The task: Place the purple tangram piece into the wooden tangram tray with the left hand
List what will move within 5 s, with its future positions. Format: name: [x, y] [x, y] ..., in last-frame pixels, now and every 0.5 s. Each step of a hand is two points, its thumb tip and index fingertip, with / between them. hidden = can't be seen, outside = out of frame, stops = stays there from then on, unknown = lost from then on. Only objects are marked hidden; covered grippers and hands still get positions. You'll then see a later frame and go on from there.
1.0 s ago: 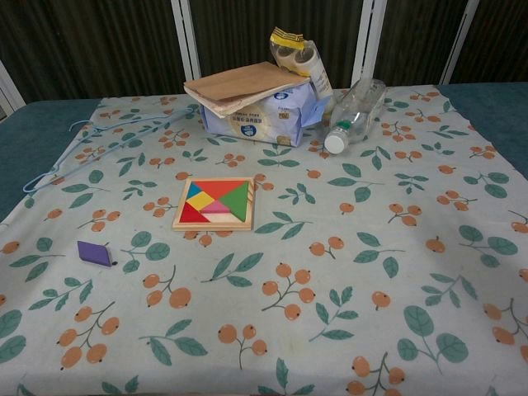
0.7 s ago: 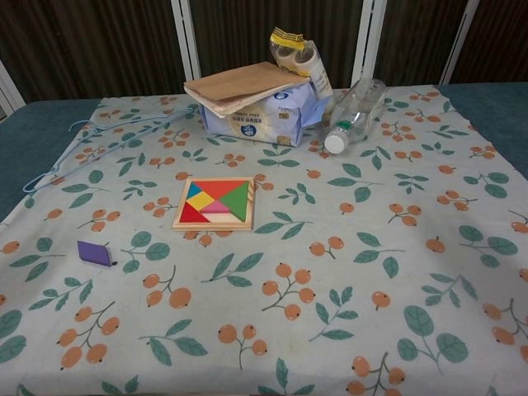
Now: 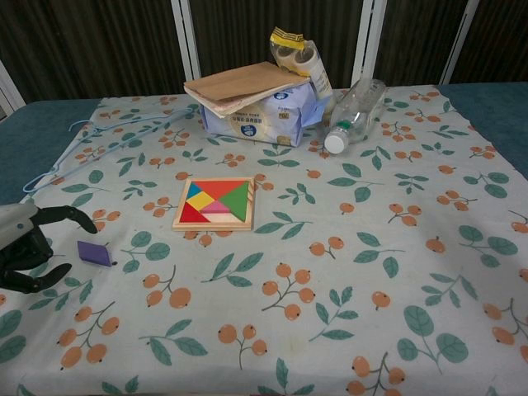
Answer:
purple parallelogram tangram piece: [94, 253] [94, 253] [94, 253] [93, 252] [107, 233] [149, 207] [200, 203] [223, 207] [225, 210] [219, 212] [217, 214]
left robot hand: [70, 266]/[95, 232] [87, 262]/[104, 240] [84, 261]/[101, 240] [83, 259]/[95, 243] [98, 241]/[106, 224] [140, 215]/[146, 199] [192, 211]/[195, 196] [216, 214]/[218, 200] [218, 217]/[219, 203] [211, 220]/[214, 205] [209, 220]/[212, 204]

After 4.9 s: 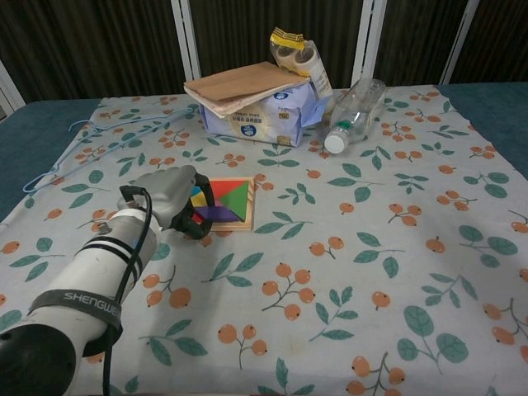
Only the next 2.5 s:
left robot hand: [209, 220]/[211, 206] [210, 219]/[214, 194] [199, 218]/[206, 195] [189, 229]/[196, 208] [192, 234]/[198, 214] [200, 236]/[206, 216]

